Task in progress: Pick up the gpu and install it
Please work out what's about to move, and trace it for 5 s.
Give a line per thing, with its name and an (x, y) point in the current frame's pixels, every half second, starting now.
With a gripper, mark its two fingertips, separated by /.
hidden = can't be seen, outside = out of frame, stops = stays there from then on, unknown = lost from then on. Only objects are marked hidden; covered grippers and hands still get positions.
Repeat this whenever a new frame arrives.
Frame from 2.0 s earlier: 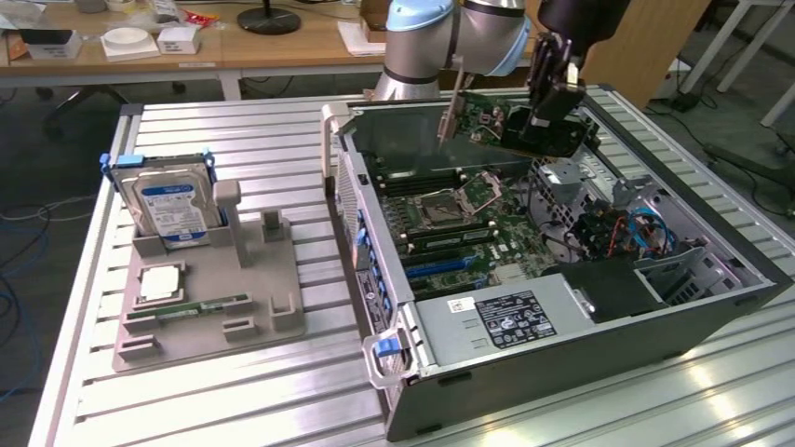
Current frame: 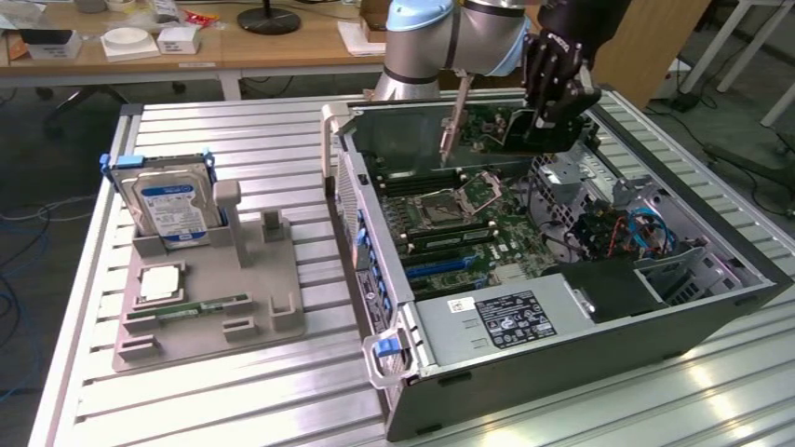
graphics card: (517, 128) (517, 130) (518, 133) (517, 137) (516, 141) (515, 145) (513, 149) (509, 153) stops
gripper: (526, 133)/(531, 142) (528, 135)/(533, 144) (527, 137)/(533, 145) (526, 138)/(533, 147) (524, 143)/(531, 152) (522, 147)/(529, 155) (521, 150)/(528, 159) (518, 155)/(524, 164) stops

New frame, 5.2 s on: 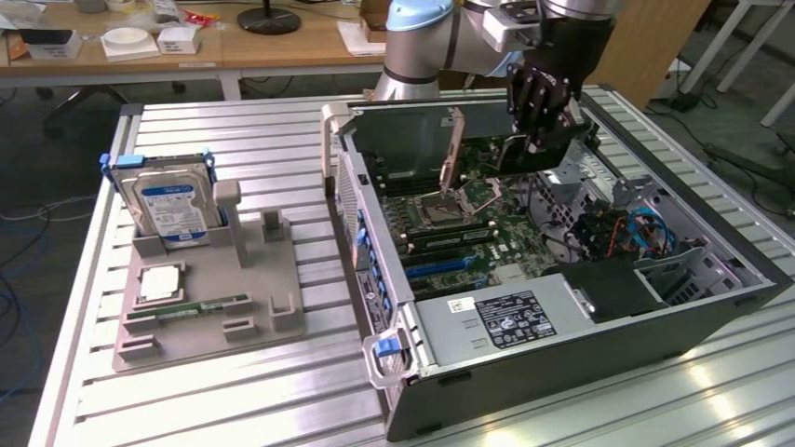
graphics card: (507, 155) (502, 156) (497, 158) (491, 161) (483, 167) (480, 171) (478, 176) (476, 180) (473, 185) (467, 190) (463, 194)
gripper: (517, 155)/(524, 164) (514, 156)/(520, 165) (508, 158)/(515, 167) (502, 162)/(508, 171) (496, 166)/(502, 175) (493, 171)/(499, 180) (487, 176)/(493, 185) (487, 179)/(493, 188) (487, 184)/(493, 193) (481, 189)/(486, 198) (476, 192)/(481, 202)

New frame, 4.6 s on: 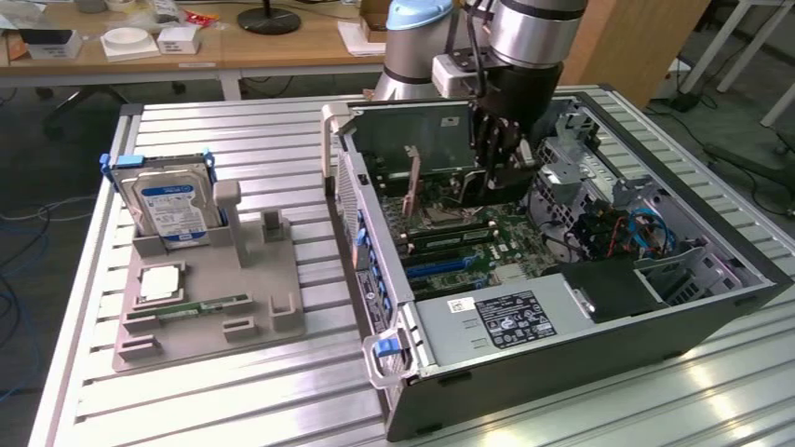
graphics card: (466, 191) (462, 194) (459, 198) (458, 202) (457, 205) (455, 209) (453, 213) (453, 217) (453, 219) stops
gripper: (480, 190)/(486, 199) (474, 193)/(480, 202) (471, 196)/(477, 206) (471, 200)/(477, 210) (471, 205)/(476, 214) (469, 209)/(474, 219) (465, 212)/(471, 221) (467, 215)/(472, 225) (466, 218)/(471, 228) stops

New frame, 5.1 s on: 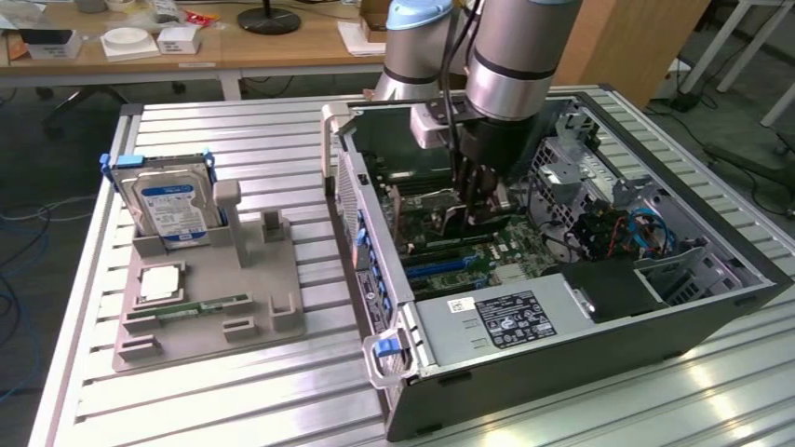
graphics card: (450, 223) (450, 226) (450, 230) (449, 233) (448, 237) (444, 241) (442, 244) (440, 245) stops
gripper: (462, 222)/(467, 232) (462, 225)/(466, 234) (463, 229)/(468, 239) (463, 233)/(468, 243) (461, 237)/(466, 247) (457, 240)/(462, 250) (455, 242)/(460, 252) (454, 244)/(458, 254) stops

